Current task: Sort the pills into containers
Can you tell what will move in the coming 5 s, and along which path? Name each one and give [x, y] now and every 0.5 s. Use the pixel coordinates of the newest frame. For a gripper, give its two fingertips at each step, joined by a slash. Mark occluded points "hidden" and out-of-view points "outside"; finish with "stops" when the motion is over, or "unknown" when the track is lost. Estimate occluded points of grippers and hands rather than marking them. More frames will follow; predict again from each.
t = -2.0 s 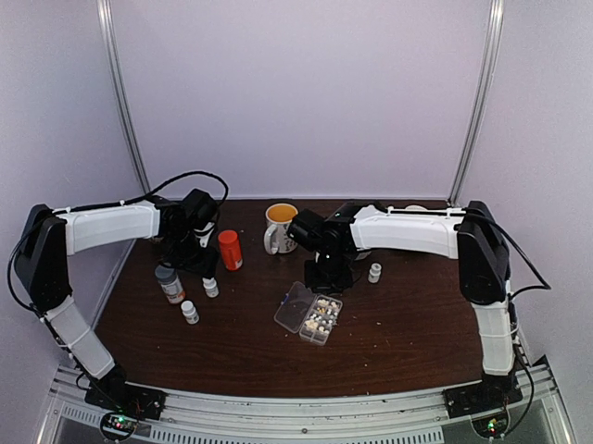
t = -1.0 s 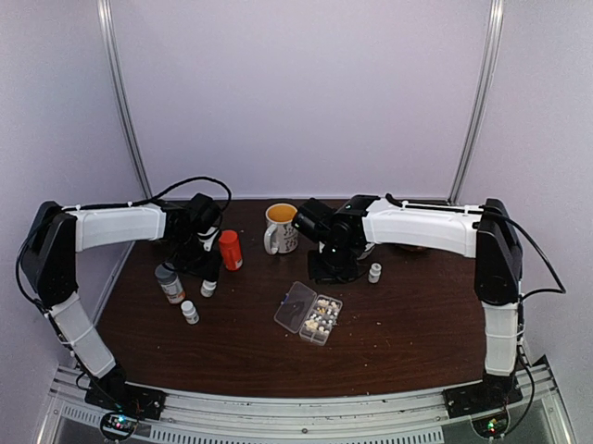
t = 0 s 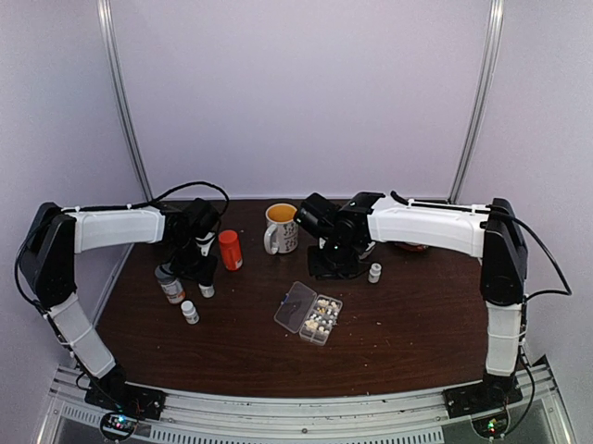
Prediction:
white pill bottle: [207, 288] [210, 287] [215, 286] [221, 285] [242, 256] [258, 220] [272, 207] [278, 210] [279, 216] [280, 221] [284, 226]
white bottle cap: [205, 280] [207, 280] [211, 279] [216, 278] [233, 249] [246, 215] [257, 203] [264, 207] [265, 212] [266, 216] [270, 220]
robot's left gripper: [196, 279]/[210, 283] [199, 280]/[207, 283] [212, 261]/[220, 262] [214, 273]/[223, 274] [219, 251]/[227, 251] [245, 228]/[250, 226] [252, 207]/[253, 204] [261, 212]/[261, 209] [262, 214]/[262, 210] [263, 221]/[263, 217] [266, 226]/[268, 220]
robot's right gripper: [321, 276]/[330, 276] [320, 270]/[330, 270] [308, 252]/[326, 252] [303, 235]/[325, 238] [296, 232]/[312, 237] [285, 222]/[297, 222] [283, 221]/[290, 218] [280, 212]/[284, 210] [278, 219]/[283, 216] [276, 232]/[284, 221] [282, 237]/[292, 218]

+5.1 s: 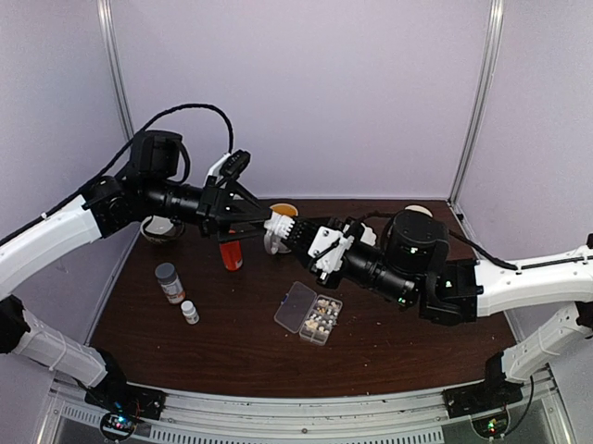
white pill bottle: [284, 228] [303, 234] [336, 237] [374, 239] [411, 241] [415, 238] [413, 238] [411, 239] [417, 239] [404, 249] [389, 252]
white bottle cap: [271, 221] [289, 227] [324, 230] [363, 232] [402, 234] [407, 230] [405, 230] [403, 232] [407, 231] [394, 243] [378, 245]
robot's left gripper: [266, 230]/[270, 215] [243, 191]/[250, 175] [144, 112]/[137, 103] [117, 65]/[82, 83] [110, 68]/[71, 136] [149, 71]/[114, 154] [157, 72]/[130, 147] [155, 82]/[134, 154] [131, 93]/[126, 128] [171, 118]/[167, 132] [185, 153]/[189, 160]
robot's right gripper: [284, 239]/[294, 220] [298, 242]/[309, 224] [336, 263]/[348, 250] [405, 240]/[417, 230] [407, 252]/[419, 244] [410, 246]/[423, 239] [407, 247]/[419, 240] [406, 249]/[418, 242] [411, 248]/[422, 241] [400, 259]/[411, 250] [384, 263]/[394, 253]

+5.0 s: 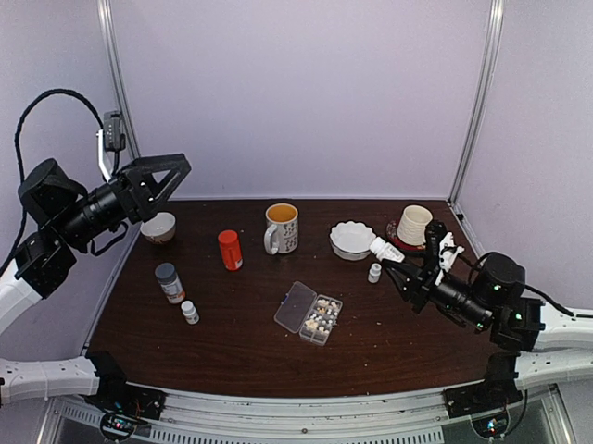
white pill bottle: [388, 252] [350, 234] [283, 173] [239, 199] [226, 205] [222, 209] [221, 214] [231, 221] [252, 240] [264, 258] [254, 269]
white bottle cap: [377, 245] [337, 228] [265, 166] [220, 193] [207, 199] [204, 204] [203, 208] [214, 216] [237, 235] [246, 253] [235, 266]
robot's left gripper: [184, 157]/[189, 163] [197, 186]/[201, 192] [188, 183]/[175, 191] [189, 179]/[170, 184] [216, 198]/[204, 200] [206, 195]/[198, 197] [207, 199]/[202, 200] [223, 210]/[221, 208] [238, 228]/[238, 213] [227, 206]/[221, 229] [222, 236]/[215, 291]
robot's right gripper: [383, 262]/[393, 253] [351, 247]/[359, 236] [280, 192]/[290, 179] [236, 216]/[246, 199] [221, 220]/[232, 202] [216, 224]/[227, 207] [216, 225]/[227, 208] [231, 237]/[243, 219] [251, 251]/[261, 231] [265, 267]/[273, 250] [250, 272]/[257, 263]

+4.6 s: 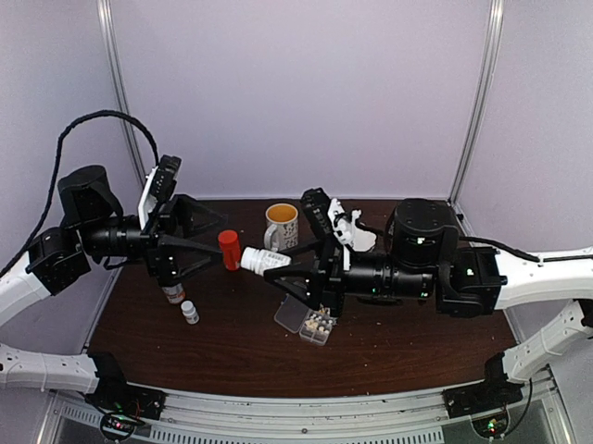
white pill bottle: [267, 263] [249, 272] [238, 276] [242, 264] [261, 255] [293, 253] [326, 255] [334, 285] [339, 314] [333, 322] [329, 327]
white bottle cap: [248, 258] [231, 268] [219, 272] [224, 260] [243, 249] [249, 240] [237, 236] hidden hidden hidden hidden
robot's left gripper: [227, 220]/[221, 256] [223, 246]/[216, 292] [227, 259]/[221, 291] [225, 262]/[222, 281] [252, 241]/[250, 244] [255, 239]/[254, 234] [239, 241]/[243, 239] [222, 288]/[230, 291] [220, 304]/[229, 307] [230, 307]/[240, 311] [227, 300]/[248, 308]
robot's right gripper: [266, 274]/[273, 259] [246, 279]/[253, 270] [237, 282]/[243, 274] [236, 280]/[242, 271] [264, 260]/[273, 239] [292, 270]/[302, 249] [322, 268]/[333, 249] [328, 310]/[336, 299] [337, 321]/[344, 313] [335, 322]/[342, 317] [326, 328]/[331, 323]

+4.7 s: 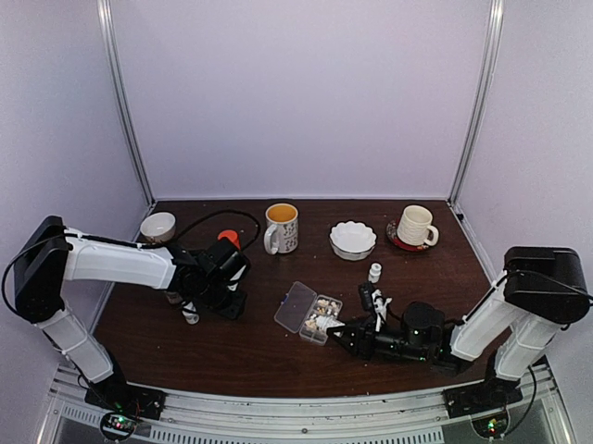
white pill bottle: [331, 326] [327, 328] [323, 331] [321, 332] [321, 333] [321, 332] [321, 332] [321, 331] [321, 330] [328, 330] [331, 329]
robot's left gripper: [232, 307]/[241, 310] [224, 299]/[255, 310] [259, 298]/[283, 304] [272, 303]/[295, 306] [273, 310]/[293, 312] [276, 313]/[293, 315] stops
robot's right gripper: [329, 330]/[335, 325] [326, 330]/[331, 325] [320, 333]/[326, 328] [318, 336]/[325, 332] [320, 337]/[327, 333] [317, 335]/[326, 331] [318, 336]/[326, 332] [318, 336]/[326, 331] [318, 334]/[326, 329] [327, 335]/[334, 330] [328, 334]/[335, 329]

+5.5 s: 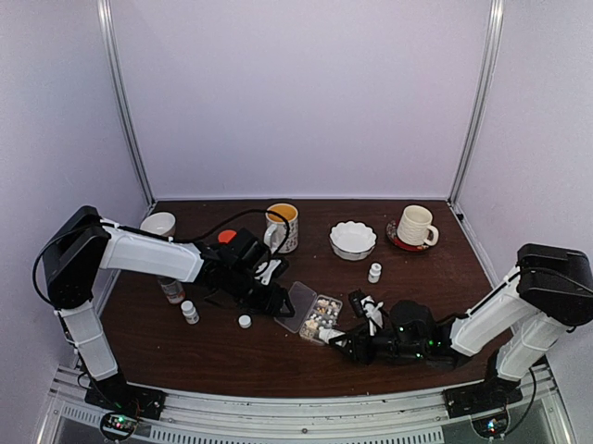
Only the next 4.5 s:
robot's left gripper: [278, 313]/[293, 314] [278, 313]/[293, 314] [278, 313]/[293, 314] [276, 313]/[292, 315] [265, 303]/[282, 307] [253, 302]/[270, 307] [246, 304]/[264, 310] [244, 306]/[261, 312] [242, 311]/[259, 317] [241, 312]/[259, 319]

